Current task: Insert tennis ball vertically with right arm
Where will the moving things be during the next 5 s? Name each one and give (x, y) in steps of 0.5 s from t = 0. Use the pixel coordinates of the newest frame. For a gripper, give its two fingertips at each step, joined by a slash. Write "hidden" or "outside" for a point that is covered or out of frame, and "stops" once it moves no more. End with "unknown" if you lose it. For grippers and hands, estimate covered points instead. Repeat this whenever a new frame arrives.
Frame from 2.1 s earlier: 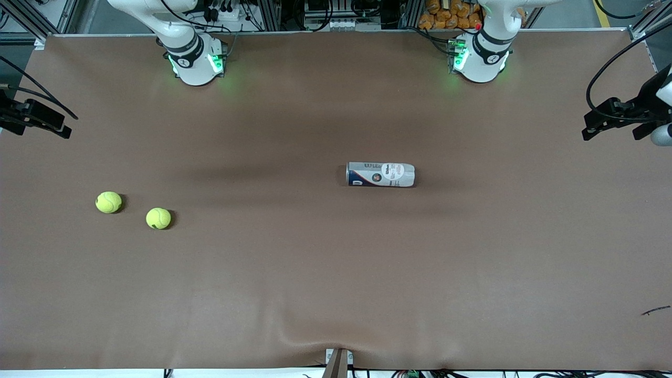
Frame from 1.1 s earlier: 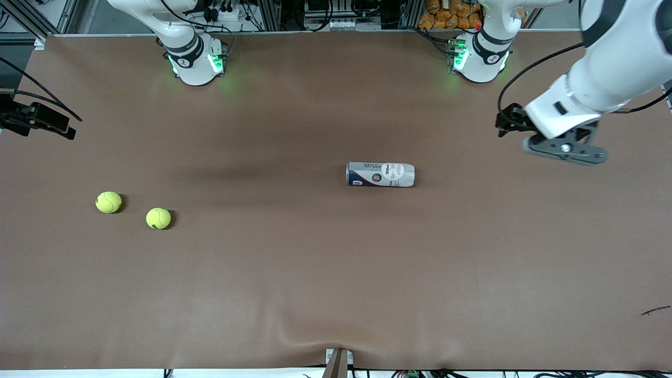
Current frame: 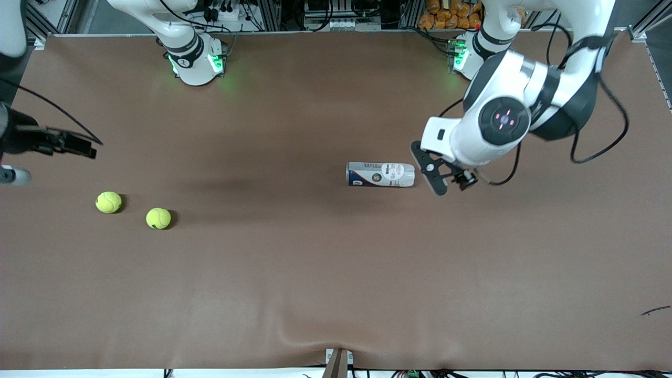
tennis ball can: (380, 174) (380, 174) (380, 174) (380, 174) (380, 174) (380, 174) (380, 174) (381, 174) (384, 178) (386, 185) (379, 190)
robot's left gripper: (437, 147)/(455, 177) (417, 160)/(427, 191) (401, 165)/(407, 193) (393, 168)/(396, 195) (383, 162)/(384, 188) (382, 160)/(382, 186) (379, 161)/(379, 185) (378, 163)/(377, 184) (380, 172)/(379, 187) (383, 179)/(382, 196) (373, 182)/(371, 200)
robot's right gripper: (54, 150)/(93, 153) (54, 168)/(92, 171) (48, 168)/(86, 173) (42, 169)/(82, 173) (36, 157)/(76, 161) (29, 146)/(71, 150) (37, 146)/(78, 149) (42, 143)/(83, 146) (47, 144)/(89, 146) stops

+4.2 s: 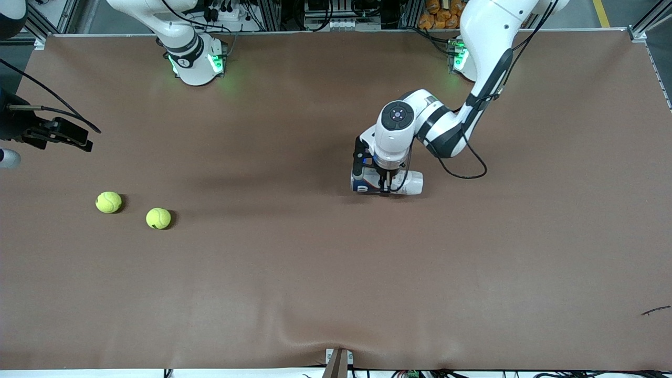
tennis ball can: (387, 182) (384, 188) (374, 191) (353, 189) (328, 185) (318, 181) (310, 176) (303, 172) stops
yellow tennis ball: (159, 218) (159, 218) (159, 218) (159, 218) (159, 218) (159, 218) (159, 218) (159, 218) (158, 218) (154, 218) (169, 208)
robot's left gripper: (384, 176)/(383, 192) (380, 181)/(379, 199) (371, 183)/(369, 202) (356, 185)/(353, 203) (327, 182)/(325, 200) (294, 166)/(294, 183) stops
robot's right gripper: (47, 145)/(90, 148) (51, 146)/(92, 149) (52, 144)/(93, 147) (62, 154)/(102, 158) (78, 177)/(115, 181) (102, 197)/(135, 201) (126, 214)/(156, 218) (140, 210)/(166, 214) (141, 214)/(168, 218) (145, 220)/(164, 223) (147, 210)/(169, 213)

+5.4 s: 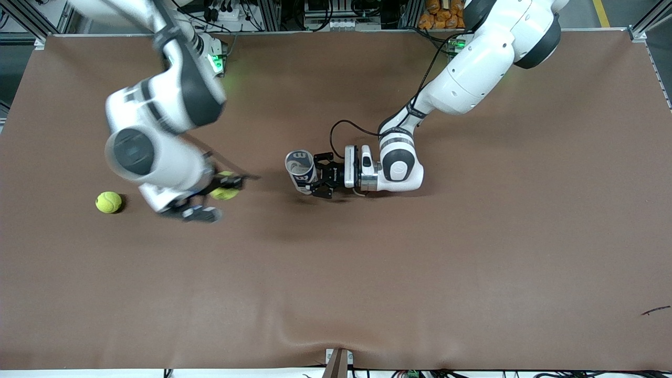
yellow tennis ball: (224, 186) (291, 158) (299, 164) stops
robot's right gripper: (216, 183)/(239, 185) (280, 146)/(303, 150) (285, 153)/(307, 159) (285, 158)/(313, 165) (280, 156)/(311, 164) (198, 189)/(229, 203) (117, 210)/(147, 222) (93, 205)/(121, 211) (89, 197)/(115, 200) (97, 197)/(121, 201) (94, 206)/(113, 208)

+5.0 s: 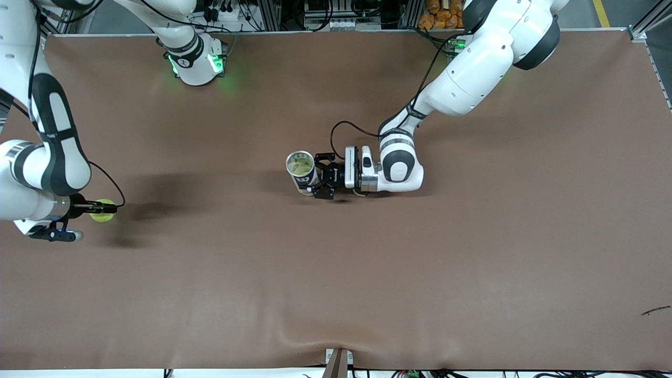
yellow tennis ball: (102, 210) (144, 210) (224, 191) (281, 168) (297, 167) (301, 170) stops
robot's left gripper: (300, 165)/(299, 186) (300, 165)/(299, 186) (300, 165)/(299, 186) (300, 165)/(299, 186) (300, 165)/(299, 186) (300, 165)/(299, 187) (303, 162)/(301, 189) (309, 164)/(308, 191) (319, 163)/(318, 190) (338, 161)/(336, 189) (356, 167)/(353, 195)
robot's right gripper: (94, 206)/(113, 208) (133, 207)/(154, 209) (217, 186)/(238, 193) (274, 158)/(294, 168) (291, 156)/(310, 167) (291, 151)/(317, 167) (269, 156)/(297, 172) (202, 179)/(234, 192) (133, 180)/(168, 186) (65, 163)/(103, 162) (47, 134)/(89, 131)

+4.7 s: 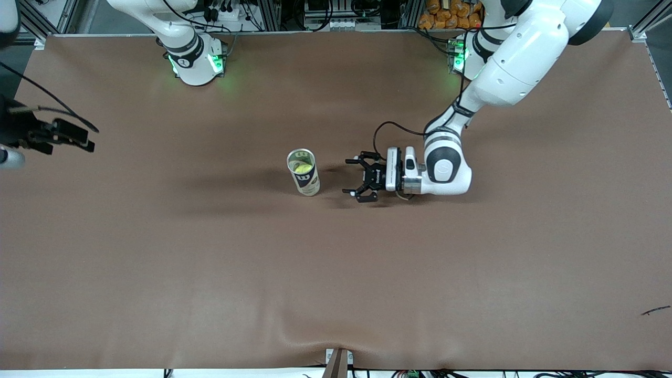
robot's left gripper: (345, 163)/(342, 190) (360, 168)/(357, 196) (387, 174)/(383, 203) (429, 181)/(425, 210) (476, 190)/(473, 221) (494, 181)/(498, 213) (501, 160)/(518, 188) (501, 152)/(532, 166) (496, 138)/(534, 138) (541, 121)/(586, 118) (571, 128)/(618, 127)
robot's right gripper: (54, 151)/(93, 149) (42, 130)/(85, 126) (27, 125)/(70, 126) (28, 126)/(71, 127) (29, 126)/(71, 128) (30, 125)/(73, 127) (31, 125)/(74, 126) (32, 125)/(74, 126) (36, 124)/(78, 125) stops

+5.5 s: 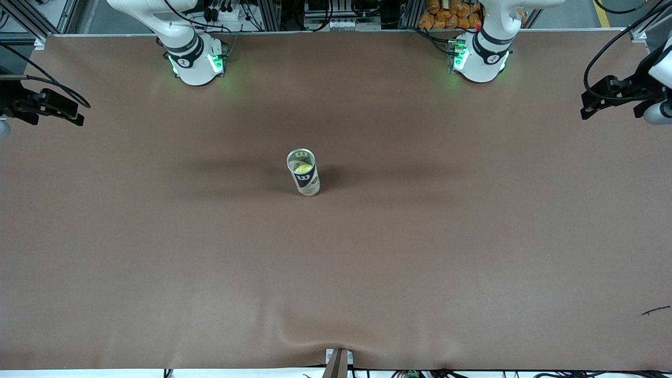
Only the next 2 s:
robot's left gripper: (584, 117)/(633, 114) (596, 120)/(643, 117) (596, 128)/(643, 125) (595, 128)/(642, 125) (586, 129)/(631, 128)

